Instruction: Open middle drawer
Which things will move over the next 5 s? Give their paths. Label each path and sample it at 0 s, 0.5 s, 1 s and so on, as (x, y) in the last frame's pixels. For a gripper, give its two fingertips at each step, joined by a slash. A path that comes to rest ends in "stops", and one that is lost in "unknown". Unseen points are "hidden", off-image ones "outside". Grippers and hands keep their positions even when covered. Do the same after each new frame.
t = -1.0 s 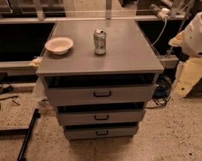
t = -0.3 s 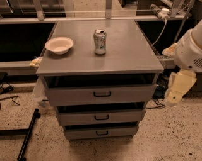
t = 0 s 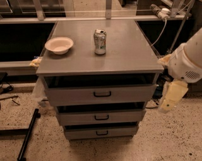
robot gripper: (157, 61)/(162, 112) (148, 76)/(153, 122) (147, 80)/(153, 125) (140, 90)/(146, 134) (136, 96)/(141, 138) (133, 99)/(137, 139) (130, 102)/(134, 140) (131, 106)/(135, 144) (131, 109)/(135, 144) (129, 108)/(132, 142) (127, 107)/(129, 140)

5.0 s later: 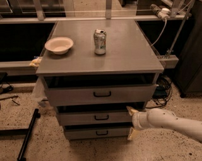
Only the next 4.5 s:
grey drawer with black handle: (101, 116) (101, 116) (101, 116) (101, 116) (101, 116) (101, 116) (101, 116) (101, 118) (101, 121) (102, 123)
robot gripper: (127, 107)/(129, 140) (123, 105)/(126, 137) (122, 104)/(125, 135) (121, 104)/(125, 134) (122, 105)/(125, 134) (121, 105)/(125, 135) (121, 106)/(126, 136) (122, 109)/(128, 138) (123, 114)/(131, 143) (125, 117)/(134, 147)

